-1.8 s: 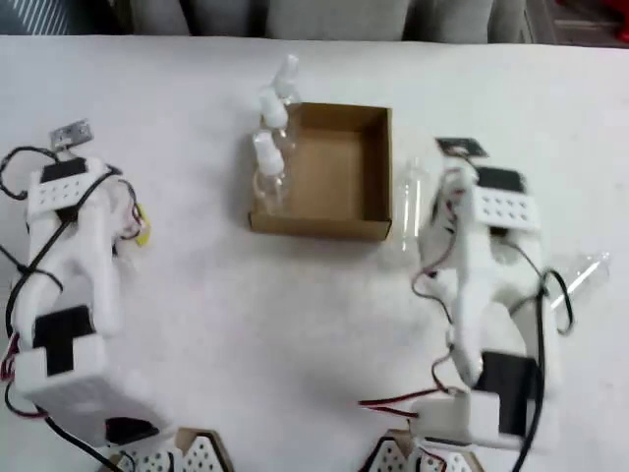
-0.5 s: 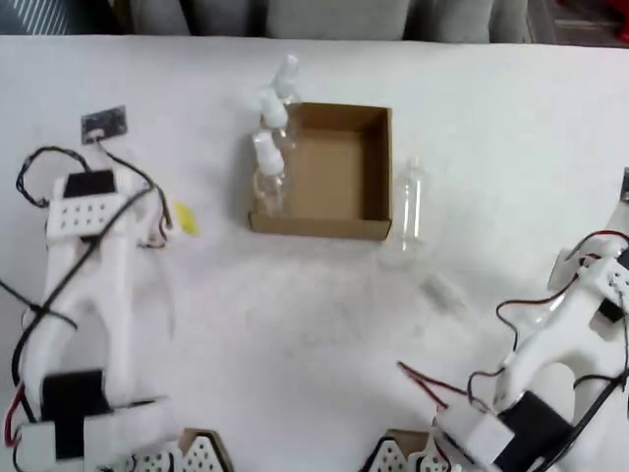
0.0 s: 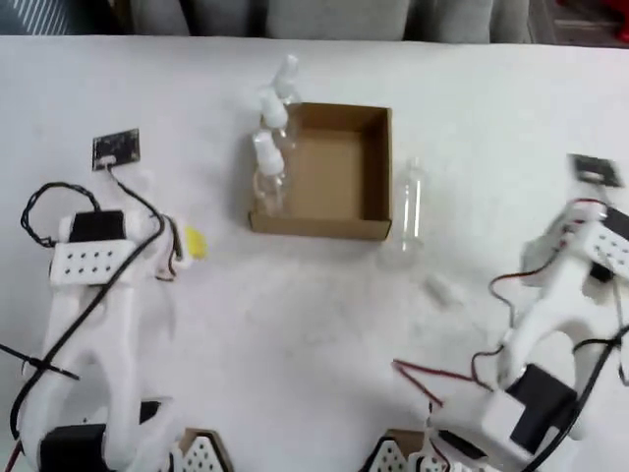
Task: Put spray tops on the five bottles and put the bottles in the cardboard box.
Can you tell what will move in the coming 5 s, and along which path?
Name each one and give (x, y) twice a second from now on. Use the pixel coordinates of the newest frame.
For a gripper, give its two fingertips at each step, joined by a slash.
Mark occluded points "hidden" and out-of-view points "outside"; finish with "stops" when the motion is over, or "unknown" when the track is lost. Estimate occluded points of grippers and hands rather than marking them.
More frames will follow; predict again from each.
white spray top with tube: (456, 303) hidden hidden hidden (295, 291) (248, 310) (278, 313) stops
left gripper: (136, 262)/(203, 256) (138, 265)/(204, 259) (139, 266)/(205, 261) (125, 268)/(192, 258) (112, 269)/(179, 255) (102, 267)/(170, 252) (120, 265)/(187, 253) (224, 298)/(285, 307) (233, 302)/(291, 312) (242, 306)/(298, 318) (246, 303)/(272, 313)
right gripper: (536, 283)/(570, 297) (442, 300)/(477, 287) (436, 301)/(452, 285) (369, 296)/(386, 281) (302, 291)/(319, 276) (226, 306)/(244, 289) (263, 269)/(293, 251) (344, 251)/(374, 239) stops

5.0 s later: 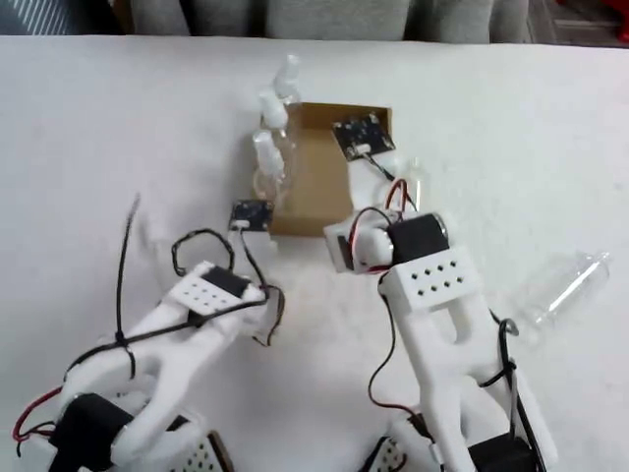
left gripper: (246, 303)/(272, 313) (216, 283)/(234, 287) (257, 276)/(281, 281) (272, 275)/(318, 264) (251, 280)/(301, 268) (223, 285)/(270, 279) (194, 291)/(239, 290) (204, 296)/(258, 298) (222, 302)/(288, 307) (235, 308)/(299, 316) (237, 303)/(275, 313)

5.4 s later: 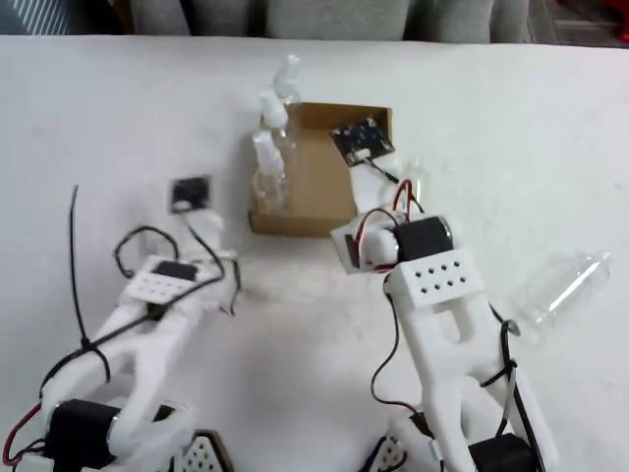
white spray top with tube: (277, 291) (277, 291) (277, 291) (277, 291) (272, 296) hidden hidden hidden hidden (226, 317) (223, 317)
left gripper: (202, 281)/(226, 283) (199, 276)/(238, 267) (229, 285)/(273, 274) (257, 292)/(298, 284) (256, 293)/(278, 298) (235, 298)/(254, 304) (212, 311)/(249, 314) (203, 318)/(252, 319) (214, 310)/(253, 311) (217, 303)/(250, 303) (213, 303)/(246, 301)
right gripper: (351, 256)/(380, 243) (351, 256)/(380, 243) (351, 256)/(380, 243) (351, 257)/(380, 243) (351, 257)/(380, 243) (351, 257)/(380, 243) (351, 257)/(380, 243) (362, 254)/(394, 242) (390, 245)/(427, 238) (407, 227)/(452, 224) (406, 210)/(455, 208)

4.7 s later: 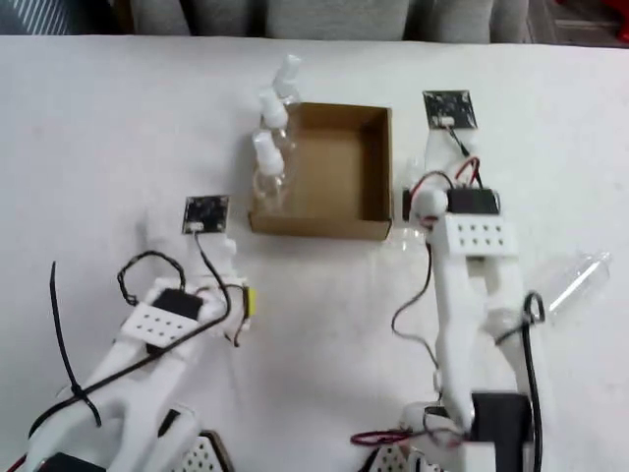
clear plastic bottle: (408, 211) (408, 211) (407, 212) (423, 225) (447, 265) (455, 286) (452, 288) (450, 289) stops
right gripper: (407, 213)/(456, 211) (405, 208)/(454, 206) (394, 222)/(443, 218) (408, 248)/(452, 245) (431, 290)/(471, 293) (440, 302)/(481, 306) (445, 288)/(486, 292) (447, 276)/(489, 280) (444, 272)/(487, 276) (440, 268)/(484, 272) (434, 271)/(479, 273)

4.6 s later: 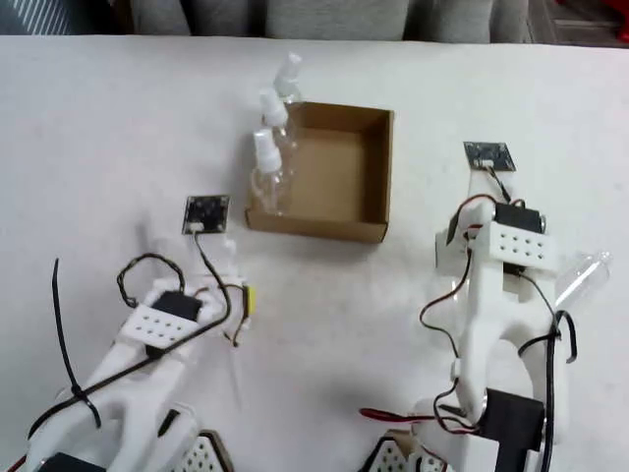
right gripper: (439, 267)/(484, 271) (433, 271)/(477, 274) (426, 276)/(471, 276) (424, 278)/(468, 276) (424, 280)/(467, 271) (426, 276)/(468, 266) (427, 273)/(470, 265) (428, 274)/(469, 269) (430, 275)/(468, 274) (429, 273)/(465, 275) (423, 261)/(462, 263)

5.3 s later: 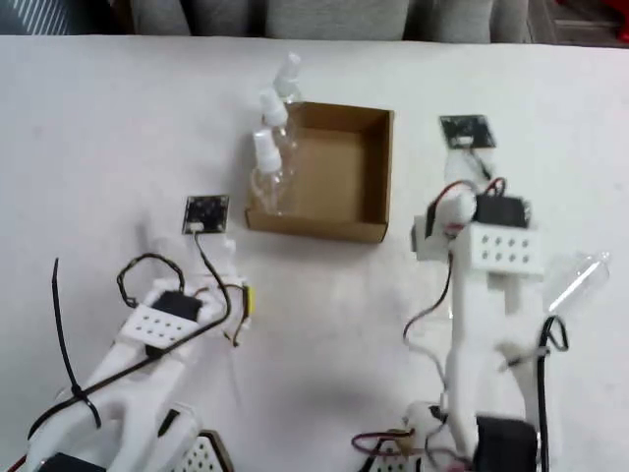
white spray top with tube: (223, 317) (189, 208) (140, 103) (125, 24) (241, 30) (276, 62) (287, 78) (297, 128) (306, 178) (309, 187) (317, 174)
clear plastic bottle: (442, 271) (437, 205) (342, 202) (306, 204) (303, 212) (299, 219) (299, 227) (299, 228) (299, 228) (300, 228) (309, 220)
left gripper: (213, 300)/(246, 298) (177, 205)/(207, 197) (116, 96)/(154, 79) (99, 6)/(155, 0) (222, 7)/(270, 8) (258, 40)/(301, 49) (271, 56)/(312, 66) (282, 111)/(319, 122) (293, 165)/(331, 183) (288, 176)/(349, 211) (254, 180)/(330, 221)
right gripper: (417, 250)/(462, 251) (412, 188)/(458, 185) (312, 201)/(365, 189) (277, 202)/(329, 184) (276, 211)/(325, 194) (271, 220)/(320, 203) (273, 230)/(323, 210) (274, 232)/(324, 212) (274, 232)/(324, 213) (275, 232)/(325, 213) (285, 222)/(337, 207)

